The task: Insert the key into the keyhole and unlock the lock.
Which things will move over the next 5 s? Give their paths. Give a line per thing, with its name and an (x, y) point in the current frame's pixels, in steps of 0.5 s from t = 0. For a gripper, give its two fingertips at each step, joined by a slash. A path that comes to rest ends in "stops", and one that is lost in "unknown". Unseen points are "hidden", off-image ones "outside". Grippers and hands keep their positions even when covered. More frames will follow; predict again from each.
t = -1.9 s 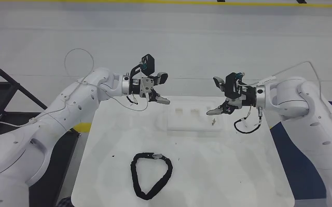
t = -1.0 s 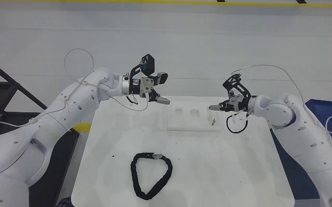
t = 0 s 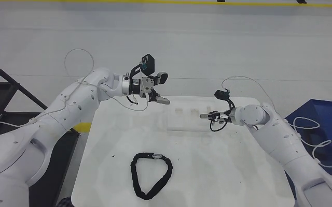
small metal key: (214, 122) (214, 122) (214, 122) hidden hidden hidden hidden (203, 107) (211, 98) (226, 92) (233, 92)
robot's right gripper: (199, 116)/(218, 118) (199, 116)/(218, 118) (199, 120)/(218, 120) (200, 121)/(217, 120) (205, 123)/(214, 122) (210, 124)/(212, 124) (211, 119)/(212, 119) (204, 109)/(204, 109) (207, 99)/(208, 99) (229, 89)/(229, 89) (235, 91)/(235, 91)

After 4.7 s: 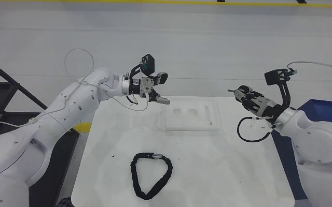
robot's left gripper: (167, 76)/(170, 104) (167, 76)/(170, 104) (163, 89)/(164, 117) (165, 114)/(163, 142) (160, 123)/(157, 151) (159, 141)/(150, 169) (158, 144)/(148, 172) (156, 140)/(149, 168) (158, 143)/(152, 172) (158, 151)/(155, 170) (159, 152)/(159, 153)

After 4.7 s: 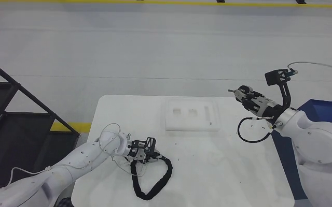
small metal key: (233, 92) (233, 92) (228, 99) (212, 113) (210, 115) (211, 119) (213, 120) (213, 119) (212, 118) (212, 122) (211, 122)
black chain lock: (151, 174) (151, 173) (161, 159) (179, 139) (185, 136) (187, 135) (193, 133) (198, 132) stops
robot's left gripper: (158, 156)/(157, 162) (161, 150)/(161, 151) (172, 140)/(172, 141) (187, 129)/(187, 130) (195, 121)/(195, 122) (195, 121)/(195, 123) (205, 122)/(205, 123) stops
robot's right gripper: (235, 91)/(235, 91) (235, 91)/(235, 91) (229, 99)/(229, 99) (213, 112)/(214, 112) (210, 115)/(210, 115) (211, 116)/(211, 116) (217, 120)/(217, 120) (212, 117)/(213, 116) (215, 115)/(215, 115) (212, 122)/(212, 122) (212, 120)/(213, 120)

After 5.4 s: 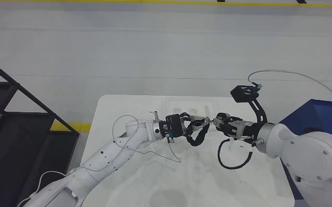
black chain lock: (198, 132) (198, 132) (199, 133) (200, 135) (199, 137) (195, 138) (193, 138) (192, 138) (193, 138) stops
robot's left gripper: (206, 120)/(206, 121) (207, 121)/(207, 122) (208, 122)/(209, 123) (210, 123)/(210, 125) (208, 125)/(208, 126) (204, 126)/(204, 127) (202, 122)/(202, 123) (202, 125)/(202, 126) (204, 127)/(204, 128) (202, 124)/(202, 125) (202, 123)/(202, 124)
robot's right gripper: (213, 120)/(213, 120) (211, 121)/(212, 121) (210, 122)/(210, 122) (210, 122)/(210, 122) (200, 119)/(220, 112) (201, 138)/(225, 112) (202, 146)/(223, 118) (199, 152)/(213, 112) (195, 154)/(207, 113) (197, 157)/(209, 116) (197, 161)/(207, 119)

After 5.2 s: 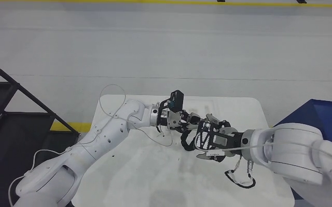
small metal key: hidden hidden hidden hidden (205, 131) (207, 133) (200, 143) (198, 151) (197, 156) (197, 162) (197, 164)
black chain lock: (193, 135) (192, 138) (192, 141) (192, 144) (194, 153) (193, 154) (188, 156) (187, 158) (187, 160) stops
robot's left gripper: (202, 123)/(202, 124) (203, 127)/(203, 128) (202, 131)/(202, 132) (202, 133)/(202, 134) (203, 133)/(202, 134) (201, 135)/(201, 136) (191, 143)/(191, 144) (190, 157)/(190, 158) (193, 145)/(190, 167) (185, 106)/(184, 135) (171, 72)/(172, 104)
robot's right gripper: (198, 160)/(208, 118) (205, 153)/(211, 112) (206, 137)/(209, 118) (206, 128)/(207, 127) (205, 129)/(206, 128) (202, 139)/(213, 116) (205, 144)/(223, 111) (206, 145)/(224, 113) (205, 146)/(221, 115) (204, 142)/(213, 111) (208, 116)/(215, 86)

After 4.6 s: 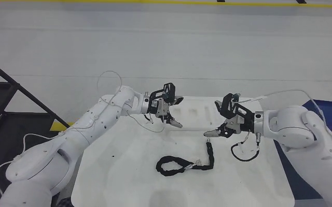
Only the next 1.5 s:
robot's left gripper: (183, 98)/(182, 128) (169, 67)/(170, 99) (169, 56)/(171, 88) (169, 56)/(171, 88)
robot's right gripper: (205, 137)/(213, 106) (209, 113)/(216, 82) (212, 95)/(219, 65) (212, 95)/(219, 65)

